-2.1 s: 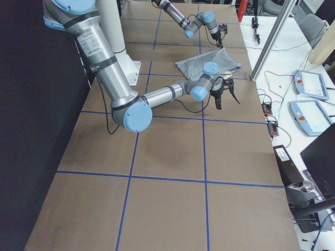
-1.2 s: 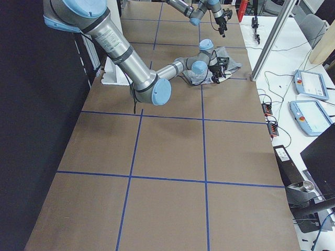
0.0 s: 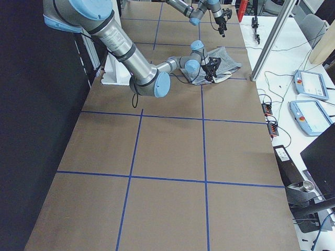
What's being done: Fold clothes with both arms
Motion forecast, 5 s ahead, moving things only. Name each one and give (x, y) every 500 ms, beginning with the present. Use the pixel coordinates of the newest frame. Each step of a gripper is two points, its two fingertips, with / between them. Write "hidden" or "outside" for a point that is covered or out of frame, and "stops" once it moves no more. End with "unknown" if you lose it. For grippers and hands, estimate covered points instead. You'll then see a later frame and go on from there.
striped shirt: (209, 66) (210, 66) (210, 66) (208, 70) (206, 75) (204, 77) (202, 78) stops
robot's right gripper: (216, 78)/(214, 83) (215, 80)/(213, 85) (215, 80)/(215, 81) (212, 80)/(212, 81) (199, 86)/(199, 87) (193, 90)/(193, 92) (195, 87)/(193, 95) (189, 78)/(188, 87) (179, 76)/(181, 83) (175, 78)/(177, 81) (173, 81)/(174, 82)

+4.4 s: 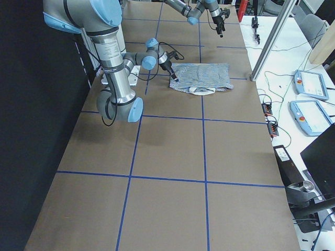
robot's right gripper: (176, 78)/(178, 82) (173, 80)/(174, 82) (171, 81)/(173, 83) (173, 81)/(174, 83) (176, 81)/(176, 81) (174, 92)/(174, 92) (172, 93)/(173, 93) (174, 84)/(175, 86) (186, 73)/(187, 80) (191, 75)/(192, 80) (193, 81)/(194, 85)

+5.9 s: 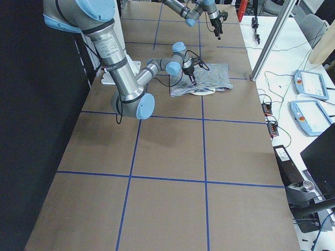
robot's right gripper: (195, 85)/(195, 85) (194, 90)/(194, 90) (193, 93)/(194, 95) (201, 85)/(203, 92) (206, 82)/(209, 90) (204, 88)/(207, 95) (205, 91)/(209, 98) (210, 100)/(215, 107) (216, 88)/(220, 95) (215, 81)/(218, 88) (214, 84)/(216, 91)

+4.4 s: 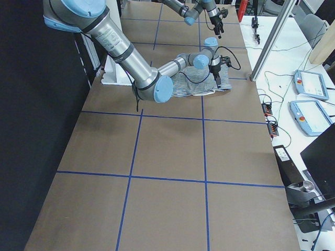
robot's left gripper: (223, 34)/(220, 40) (222, 34)/(220, 40) (222, 35)/(220, 40) (222, 36)/(219, 41) (221, 36)/(219, 41) (220, 36)/(217, 42) (220, 36)/(217, 41) (220, 36)/(217, 41) (220, 37)/(217, 42) (217, 38)/(215, 43) (200, 44)/(198, 46)
robot's right gripper: (216, 81)/(219, 88) (214, 83)/(216, 91) (214, 89)/(217, 96) (219, 98)/(223, 105) (222, 96)/(226, 103) (221, 82)/(223, 89) (222, 86)/(225, 92) (224, 90)/(227, 96) (230, 96)/(234, 102) (229, 90)/(233, 97) (214, 83)/(216, 93)

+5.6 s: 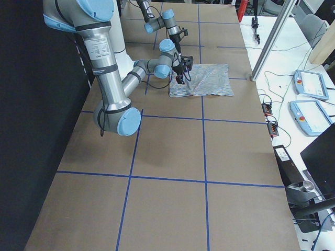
robot's left gripper: (181, 57)/(181, 59) (172, 64)/(173, 66) (171, 65)/(172, 67) stops
robot's right gripper: (186, 73)/(184, 84) (179, 74)/(176, 86) (179, 75)/(176, 86) (179, 75)/(176, 87) (179, 75)/(176, 87) (179, 75)/(176, 87) (179, 75)/(176, 87) (179, 73)/(175, 84) (180, 76)/(174, 84) (180, 83)/(174, 90) (179, 83)/(173, 90)

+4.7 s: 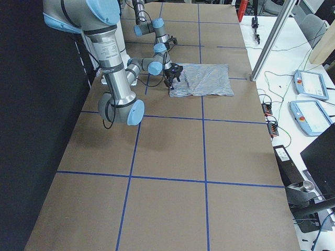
striped shirt: (200, 80) (200, 80) (200, 80) (200, 80) (200, 80) (201, 80) (201, 80) (202, 80) (201, 80) (191, 76) (182, 72)
robot's left gripper: (170, 67)/(170, 67) (170, 67)/(170, 67) (170, 67)/(170, 67) (170, 67)/(170, 67) (170, 67)/(170, 67) (170, 67)/(170, 67) (170, 67)/(170, 67) (170, 67)/(170, 67) (170, 66)/(170, 66) (166, 56)/(166, 56) (159, 38)/(159, 38)
robot's right gripper: (179, 83)/(173, 89) (179, 83)/(173, 90) (178, 82)/(172, 88) (178, 83)/(172, 89) (178, 84)/(173, 90) (179, 85)/(173, 90) (178, 85)/(174, 90) (176, 87)/(176, 88) (176, 85)/(176, 86) (175, 76)/(174, 77) (159, 63)/(159, 63)

